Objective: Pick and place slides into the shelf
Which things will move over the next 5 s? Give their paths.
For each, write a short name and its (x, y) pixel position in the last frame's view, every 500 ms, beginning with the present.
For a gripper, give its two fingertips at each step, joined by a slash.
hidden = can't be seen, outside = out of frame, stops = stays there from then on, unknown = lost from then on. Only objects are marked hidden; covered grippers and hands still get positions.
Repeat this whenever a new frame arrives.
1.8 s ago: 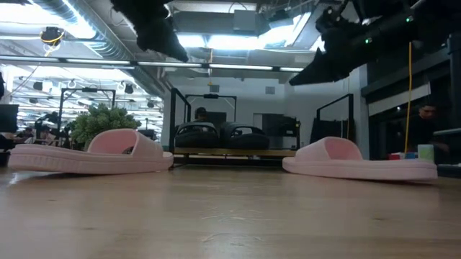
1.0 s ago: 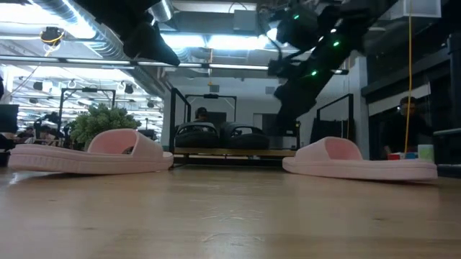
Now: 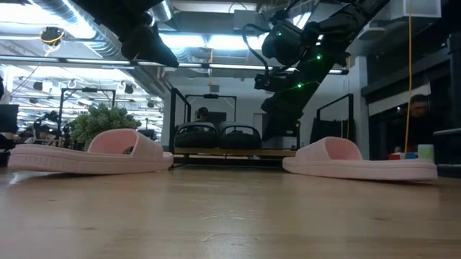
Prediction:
pink slide: (97, 155) (97, 155) (97, 155) (97, 155) (97, 155) (97, 155) (97, 155) (97, 155) (97, 155) (96, 143) (133, 118)
robot's left gripper: (175, 61)/(177, 66) (175, 61)/(177, 66) (175, 62)/(176, 67) (174, 63)/(175, 68) (174, 63)/(175, 68) (168, 74)/(163, 77) (125, 98)/(116, 102) (112, 126)/(101, 133) (115, 137)/(106, 147) (121, 137)/(121, 138) (161, 91)/(161, 91)
robot's right gripper: (264, 142)/(265, 142) (262, 141)/(262, 141) (266, 125)/(266, 125) (270, 66)/(270, 66) (294, 61)/(294, 61) (298, 61)/(297, 61) (297, 61)/(297, 61) (293, 62)/(293, 62) (292, 64)/(291, 64) (291, 64)/(291, 64) (271, 39)/(271, 39)

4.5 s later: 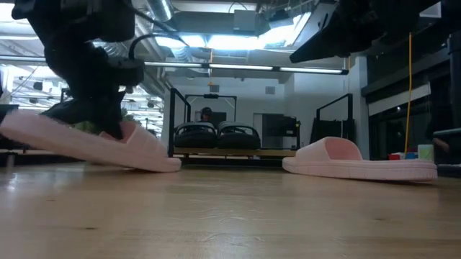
pink slide: (96, 143) (133, 118) (171, 92) (208, 66) (209, 68) (210, 69) (218, 68) (221, 68) (225, 69) (230, 71) (241, 68)
robot's left gripper: (121, 137)/(121, 138) (161, 91)/(161, 91) (190, 60)/(190, 60) (207, 60)/(207, 60) (209, 61)/(210, 61) (210, 60)/(210, 60) (212, 58)/(212, 58) (213, 57)/(213, 57) (215, 58)/(215, 58) (216, 58)/(217, 59) (218, 39)/(220, 41)
robot's right gripper: (291, 64)/(291, 64) (271, 39)/(271, 39) outside/(262, 1) (240, 19)/(244, 18) (217, 35)/(223, 31) (220, 52)/(225, 46) (223, 53)/(227, 47) (227, 53)/(230, 49) (231, 58)/(234, 53) (234, 56)/(234, 55) (240, 59)/(240, 58)

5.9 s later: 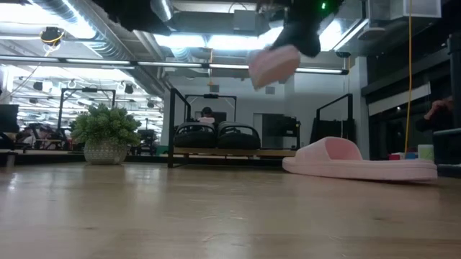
pink slide: (274, 66) (277, 96) (277, 107) (276, 119) (272, 127) (270, 127) (271, 128) (273, 132) (275, 136) stops
robot's left gripper: (170, 33)/(170, 33) (167, 42)/(168, 42) stops
robot's right gripper: (273, 52)/(273, 51) (275, 84)/(275, 83) (277, 94)/(277, 93) (273, 104)/(273, 104) (268, 118)/(268, 117) (266, 116)/(266, 116) (267, 118)/(267, 116) (269, 121)/(268, 117) (270, 123)/(269, 118) (277, 119)/(276, 115) (300, 133)/(300, 133)

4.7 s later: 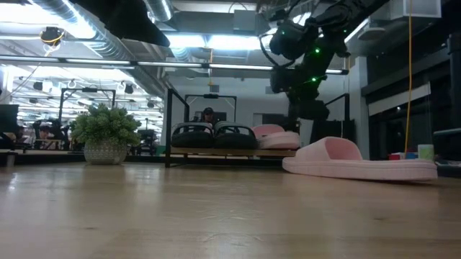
robot's left gripper: (169, 44)/(169, 44) (169, 44)/(169, 44) (169, 44)/(169, 44) (169, 44)/(169, 44) (169, 44)/(169, 44) (169, 44)/(169, 44) (169, 44)/(169, 44) (167, 53)/(167, 53) (156, 71)/(156, 71) (144, 70)/(144, 70) (145, 71)/(145, 71)
robot's right gripper: (289, 124)/(289, 123) (302, 136)/(302, 136) (306, 139)/(306, 139) (292, 145)/(292, 145) (306, 148)/(306, 148) (306, 115)/(306, 115) (320, 85)/(320, 85) (333, 85)/(333, 85) (332, 88)/(332, 88) (336, 99)/(335, 99) (342, 122)/(335, 116)

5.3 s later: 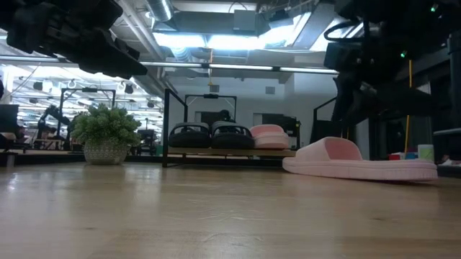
pink slide: (353, 162) (353, 162) (353, 161) (353, 162) (352, 162) (352, 162) (356, 143) (349, 118) (333, 97) (318, 77) (312, 91)
robot's right gripper: (341, 133)/(334, 127) (341, 142)/(335, 135) (336, 143)/(330, 136) (335, 146)/(330, 140) (333, 152)/(328, 145) (334, 151)/(329, 146) (333, 144)/(332, 143) (319, 89)/(319, 88) (307, 57)/(307, 57) (312, 68)/(312, 67) (308, 90)/(308, 89)

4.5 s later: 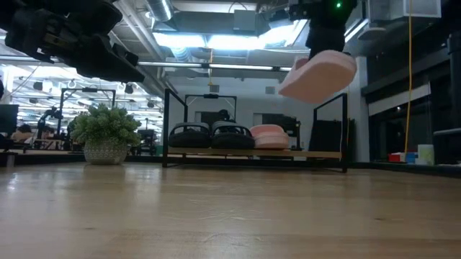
pink slide: (318, 77) (312, 91) (306, 104) (307, 113) (307, 118) (304, 119) (306, 119) (307, 122) (309, 129) (308, 135) (308, 137)
robot's right gripper: (312, 68)/(312, 67) (308, 90)/(308, 89) (309, 101)/(309, 100) (302, 102)/(302, 102) (303, 108)/(303, 108) (301, 108)/(301, 108) (303, 109)/(303, 108) (303, 110)/(303, 109) (306, 121)/(306, 120) (303, 124)/(303, 124) (301, 130)/(301, 129)

